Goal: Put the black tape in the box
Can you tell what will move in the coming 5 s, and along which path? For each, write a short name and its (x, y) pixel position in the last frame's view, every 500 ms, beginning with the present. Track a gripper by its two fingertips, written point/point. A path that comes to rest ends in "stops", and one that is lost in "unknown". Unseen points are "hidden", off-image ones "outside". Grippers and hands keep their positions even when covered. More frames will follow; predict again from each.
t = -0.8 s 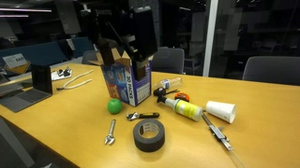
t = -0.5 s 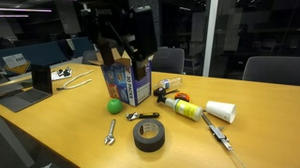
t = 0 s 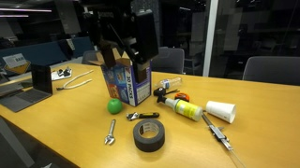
black tape roll: (149, 135) (149, 135) (149, 135) (149, 135) (149, 135) (149, 135) (149, 135) (149, 135) (157, 127) (169, 114) (181, 101)
gripper: (142, 80)/(114, 67) (154, 95)/(133, 78) (166, 115)/(149, 96) (163, 129)/(152, 109) (157, 143)/(148, 122) (154, 154)/(146, 133) (154, 152)/(146, 132) (154, 152)/(147, 136) (151, 149)/(148, 142) (164, 144)/(160, 138) (192, 111)/(186, 107)

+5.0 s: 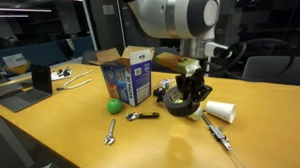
black tape roll: (181, 101) (171, 67) (160, 35) (137, 23) (123, 26) hidden hidden hidden hidden hidden hidden
gripper: (192, 111)/(186, 107) (192, 64)/(185, 63) (173, 36)/(167, 35) (147, 26)/(142, 24) (132, 37)/(127, 33) (127, 55)/(123, 51) (129, 61)/(122, 55) (133, 58)/(122, 49) (145, 43)/(130, 37) (159, 23)/(137, 22) (156, 30)/(129, 31)

